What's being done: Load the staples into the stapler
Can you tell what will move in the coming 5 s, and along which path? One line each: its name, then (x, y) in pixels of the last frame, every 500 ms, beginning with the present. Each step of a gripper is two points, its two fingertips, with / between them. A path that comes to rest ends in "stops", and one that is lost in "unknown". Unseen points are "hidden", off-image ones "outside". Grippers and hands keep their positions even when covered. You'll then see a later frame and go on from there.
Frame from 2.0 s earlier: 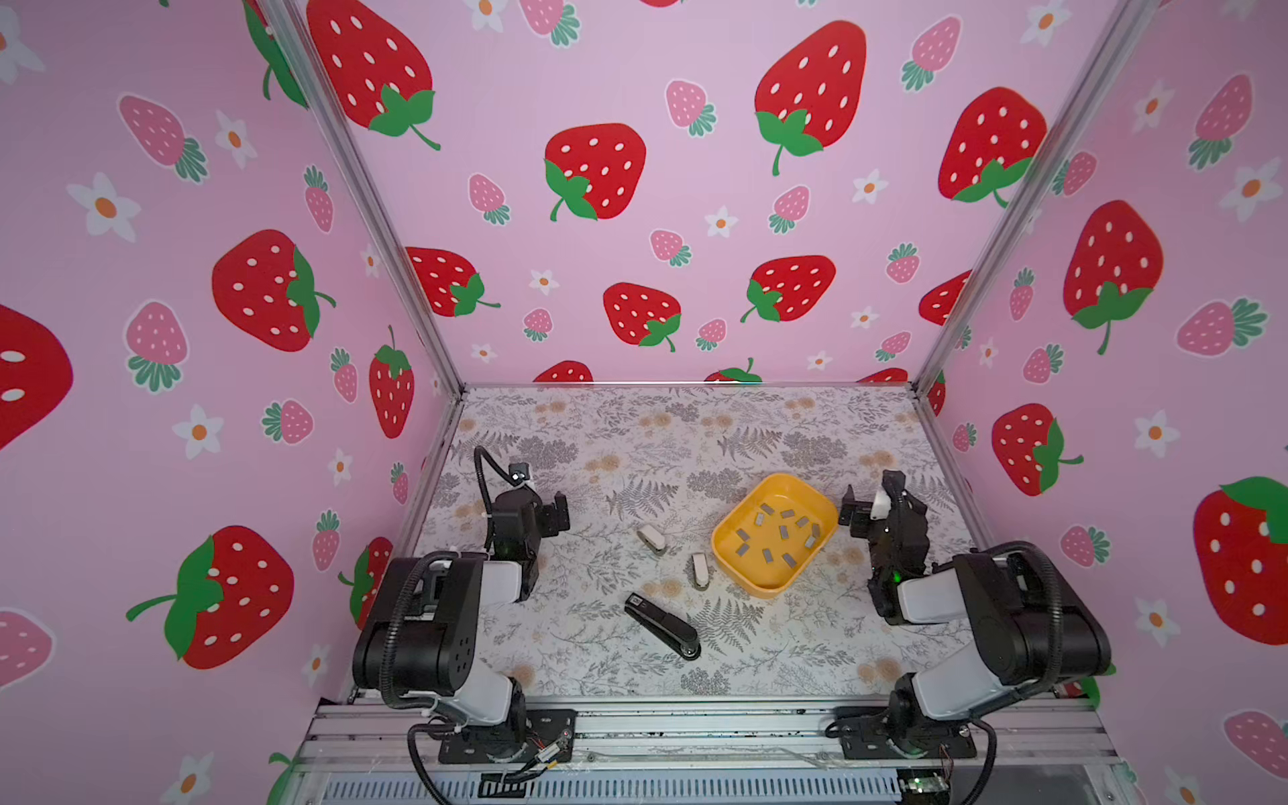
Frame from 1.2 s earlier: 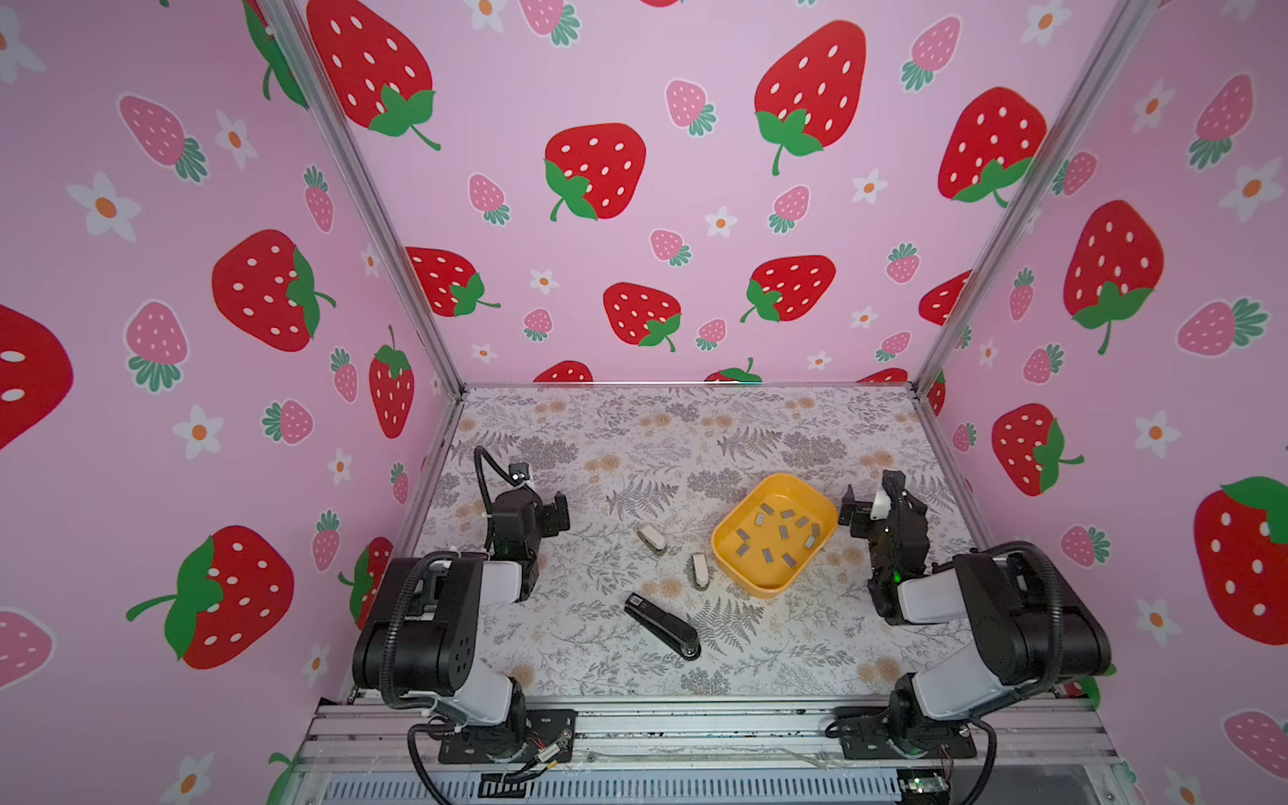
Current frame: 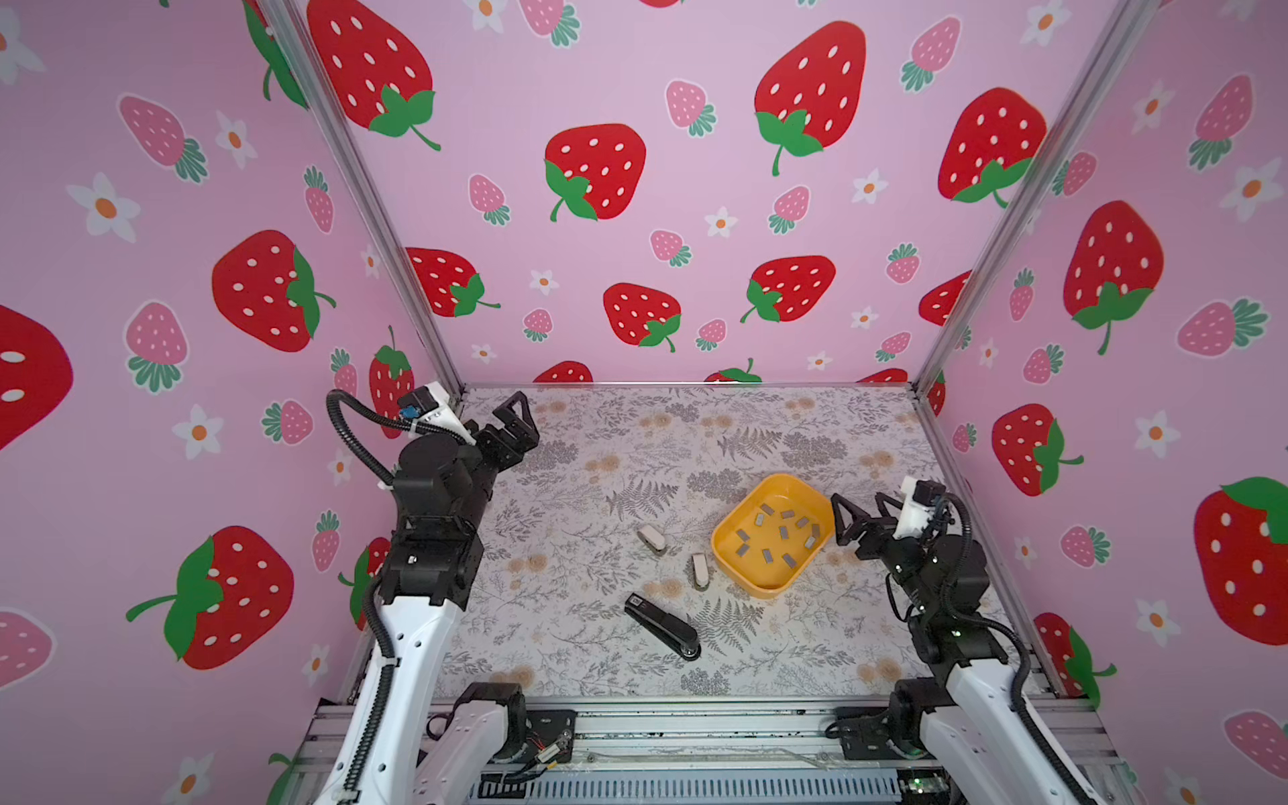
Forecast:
black stapler: (662, 626) (662, 626) (662, 626) (662, 626) (662, 626) (663, 621) (667, 604) (672, 574) (675, 559) stops
robot's left gripper: (479, 420)/(525, 397) (599, 410)/(634, 445) (678, 526)/(673, 559) (695, 608)/(678, 637) (697, 626)/(678, 652) (693, 637)/(683, 650) (696, 615)/(687, 628) (703, 539)/(700, 555) (698, 529)/(697, 546) stops
robot's right gripper: (835, 495)/(873, 498) (816, 516)/(847, 515) (811, 518)/(843, 515) (819, 515)/(856, 515) (820, 514)/(858, 515) (821, 515)/(859, 516) (833, 508)/(872, 514) (791, 521)/(818, 517) (715, 536)/(740, 526) (721, 526)/(742, 522) (713, 525)/(731, 522)

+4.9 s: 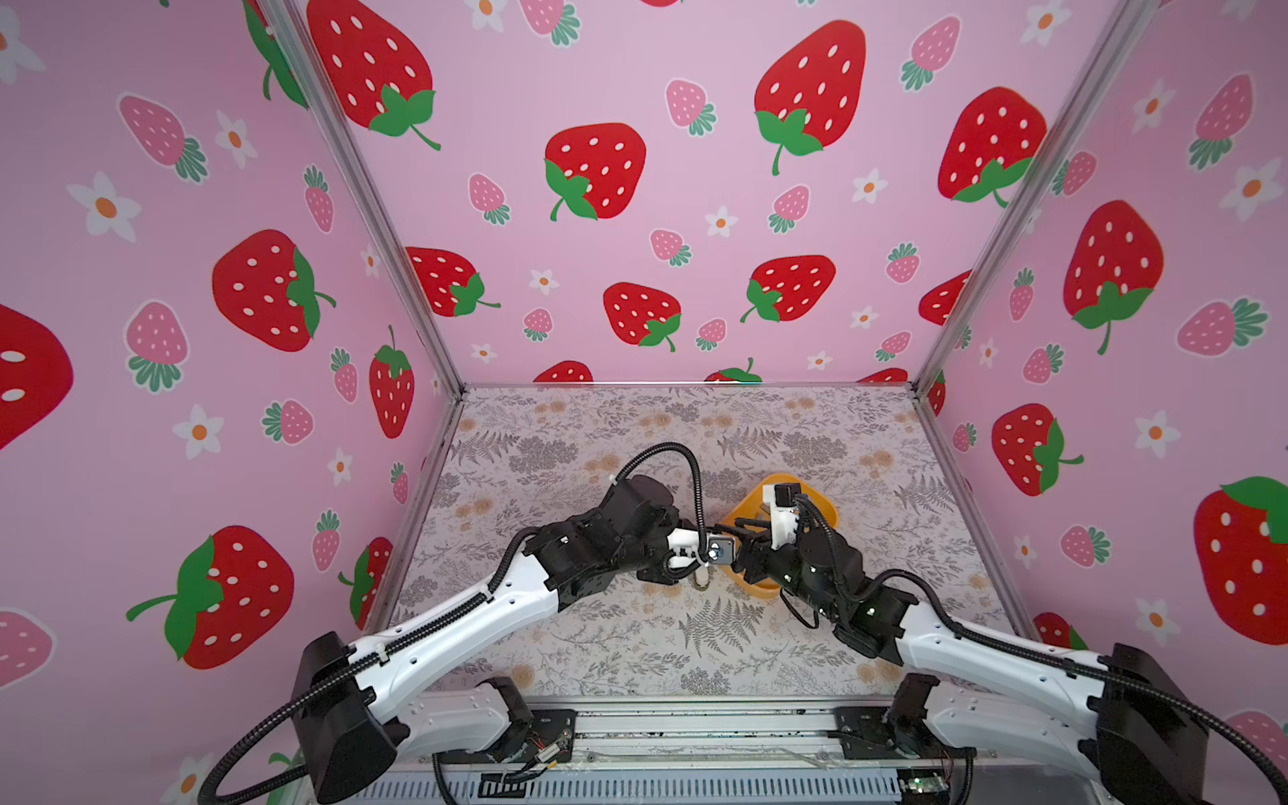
black stapler: (680, 555) (682, 549) (684, 543) (680, 537) (674, 547) (672, 557) (678, 576) stops
robot's left gripper: (698, 530)/(698, 547) (698, 528)/(697, 545) (697, 524)/(697, 541) (695, 519)/(696, 536) (697, 528)/(697, 545) (698, 537)/(696, 554) (704, 559)/(701, 576) (703, 570)/(699, 587) (700, 565)/(696, 583) (698, 564)/(694, 582) (680, 549)/(677, 568)
robot's right gripper: (716, 528)/(735, 524) (703, 527)/(715, 524) (705, 520)/(708, 519) (718, 511)/(721, 511) (735, 514)/(746, 513) (739, 558)/(749, 541) (716, 588)/(724, 567) (702, 589)/(708, 573) (697, 584)/(702, 571) stops

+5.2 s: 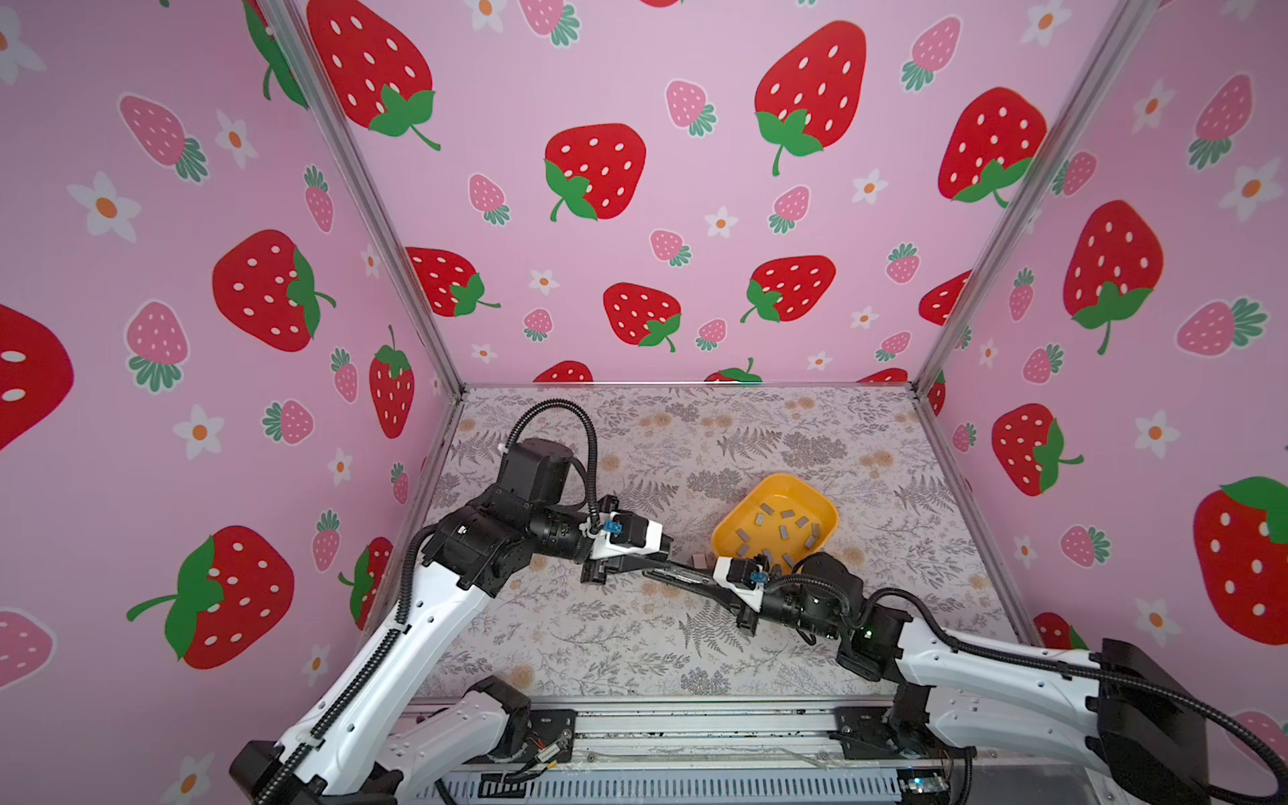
black stapler: (676, 576) (688, 572) (684, 553) (672, 557) (641, 557) (602, 558) (585, 562) stops
robot's left gripper: (670, 541)/(668, 561) (645, 515)/(646, 536) (625, 481)/(632, 506) (566, 412)/(594, 440) (503, 389)/(551, 397) (486, 399)/(529, 398) (485, 399)/(528, 398) (483, 400)/(525, 398) (485, 400)/(526, 398) (485, 400)/(526, 399) (510, 394)/(547, 399)
robot's right gripper: (693, 582)/(696, 573) (698, 580)/(701, 571) (711, 575)/(714, 567) (715, 572)/(719, 565) (657, 577)/(662, 571) (618, 579)/(624, 575) (603, 587)/(610, 583) (594, 582)/(601, 579) (585, 579)/(596, 574) (578, 580)/(599, 573) (602, 572)/(638, 558)

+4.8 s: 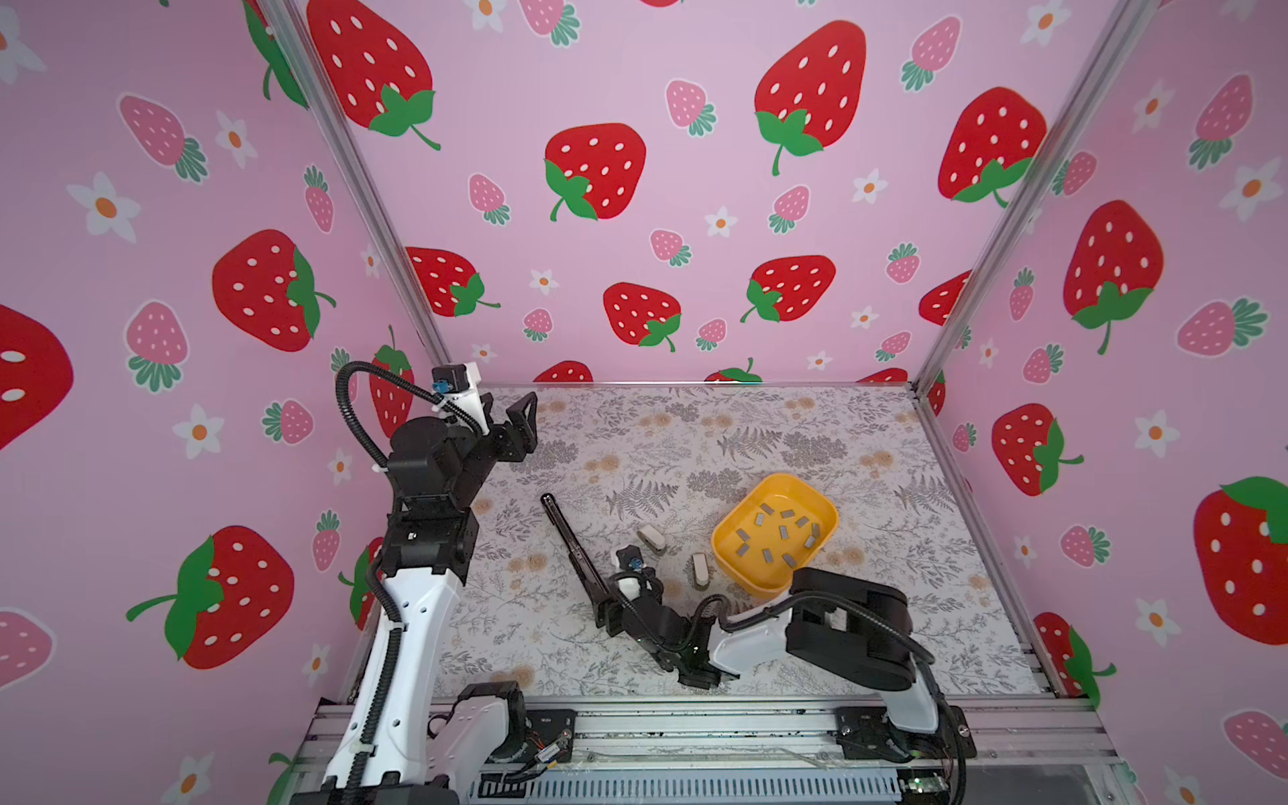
robot's left gripper: (493, 395)/(533, 396) (579, 411)/(607, 429) (648, 456)/(661, 492) (665, 488)/(668, 526) (680, 512)/(675, 549) (706, 529)/(696, 560) (721, 560)/(703, 583) (713, 564)/(694, 581) (712, 562)/(696, 574) (710, 572)/(694, 582) (709, 573)/(700, 579)
robot's right gripper: (587, 582)/(621, 568) (654, 565)/(678, 558) (707, 591)/(730, 586) (751, 591)/(775, 591) (772, 577)/(795, 579) (802, 528)/(832, 533) (852, 513)/(885, 527) (857, 523)/(889, 538) stops

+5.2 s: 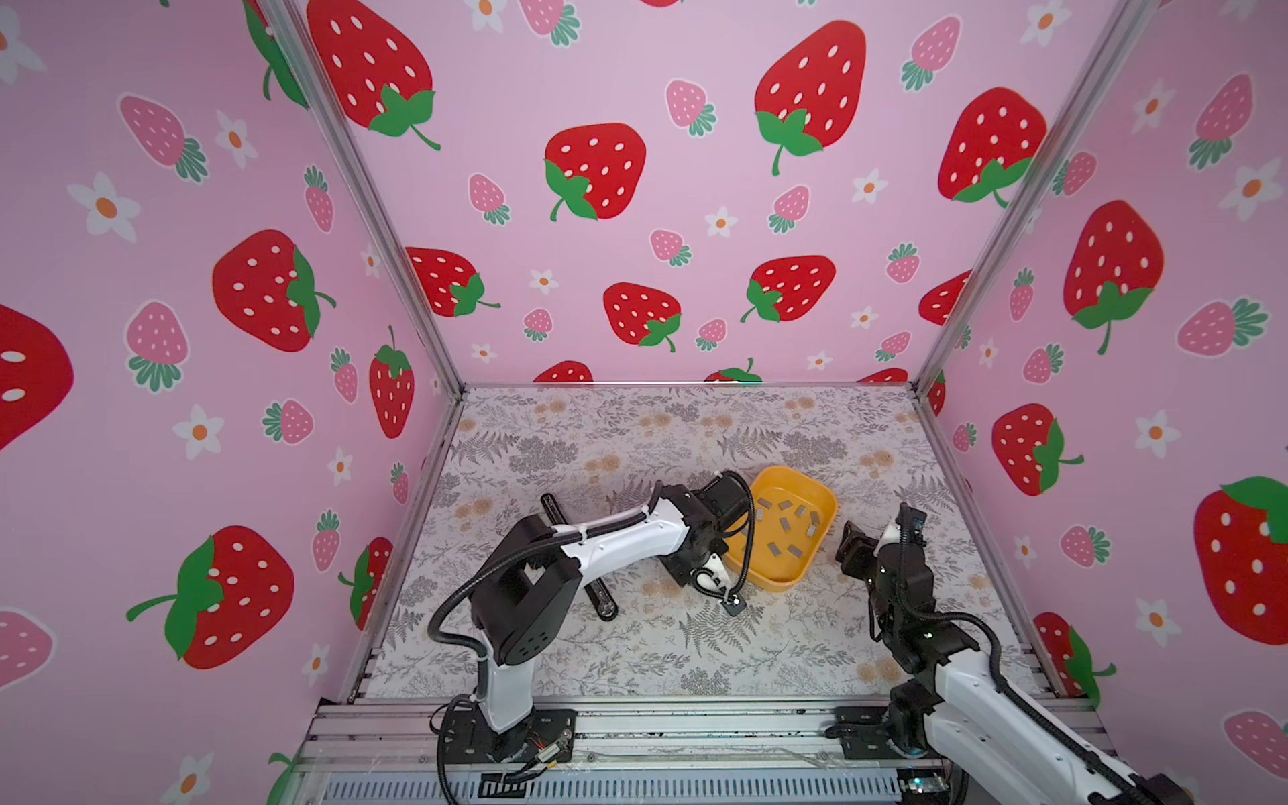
robot's left gripper: (706, 567)/(697, 574) (694, 521)/(690, 533) (695, 502)/(694, 514) (705, 508)/(704, 521) (717, 533)/(714, 545) (718, 545)/(714, 557) (709, 545)/(706, 557) (708, 544)/(705, 557) (708, 544)/(705, 557) (706, 543)/(703, 556) (719, 553)/(716, 567)
robot's right gripper: (849, 523)/(881, 537) (808, 526)/(834, 531) (752, 537)/(773, 535) (746, 546)/(760, 541) (727, 552)/(739, 547) (719, 549)/(730, 545) (713, 547)/(724, 542) (711, 545)/(717, 543) stops

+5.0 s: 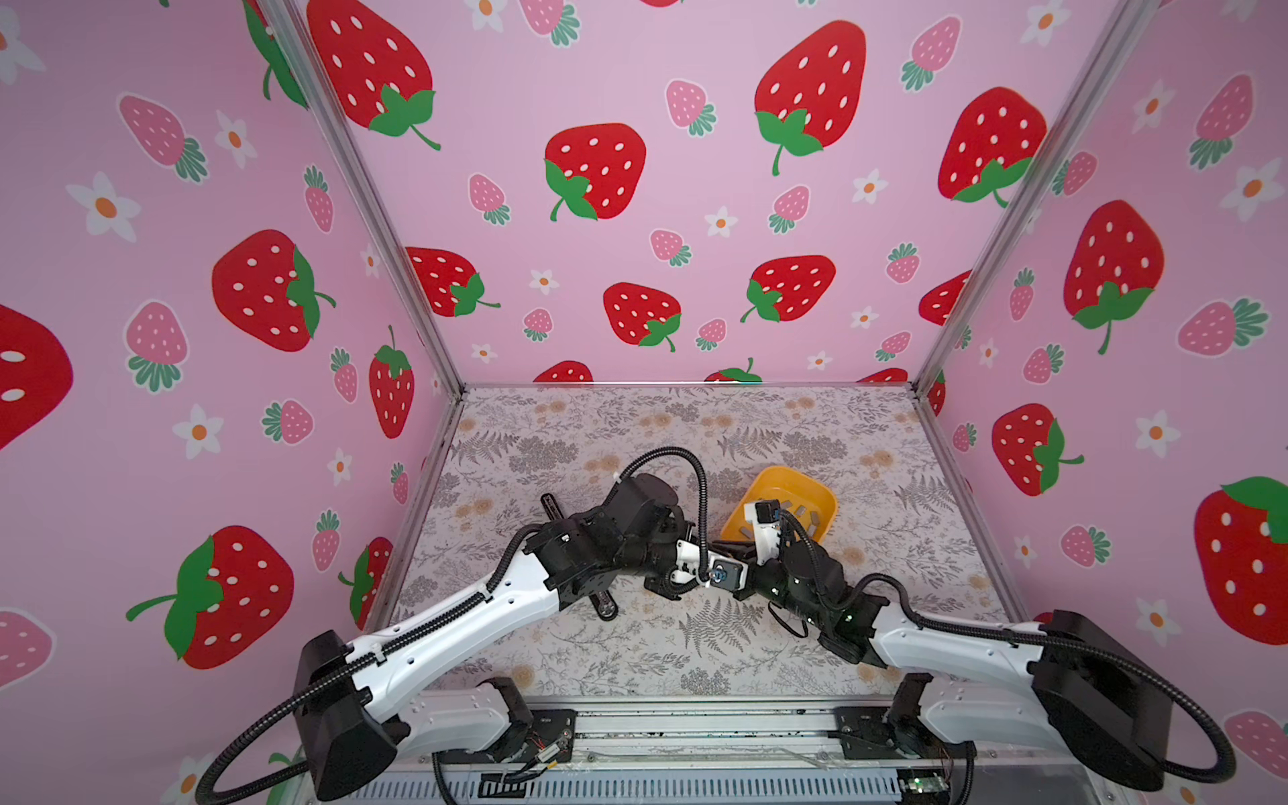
robot's left gripper: (719, 553)/(716, 567) (718, 538)/(716, 552) (713, 523)/(712, 537) (716, 542)/(714, 556) (724, 565)/(719, 579) (725, 578)/(720, 592) (726, 584)/(721, 598) (727, 585)/(721, 599) (727, 584)/(722, 599) (722, 531)/(717, 574) (685, 463)/(697, 507)
robot's right gripper: (707, 547)/(713, 546) (725, 538)/(736, 535) (731, 564)/(757, 530) (705, 595)/(726, 548) (703, 605)/(719, 561) (698, 594)/(711, 563) (694, 592)/(706, 563) (691, 589)/(702, 563) (689, 587)/(695, 569) (701, 570)/(710, 555) (703, 556)/(713, 543)

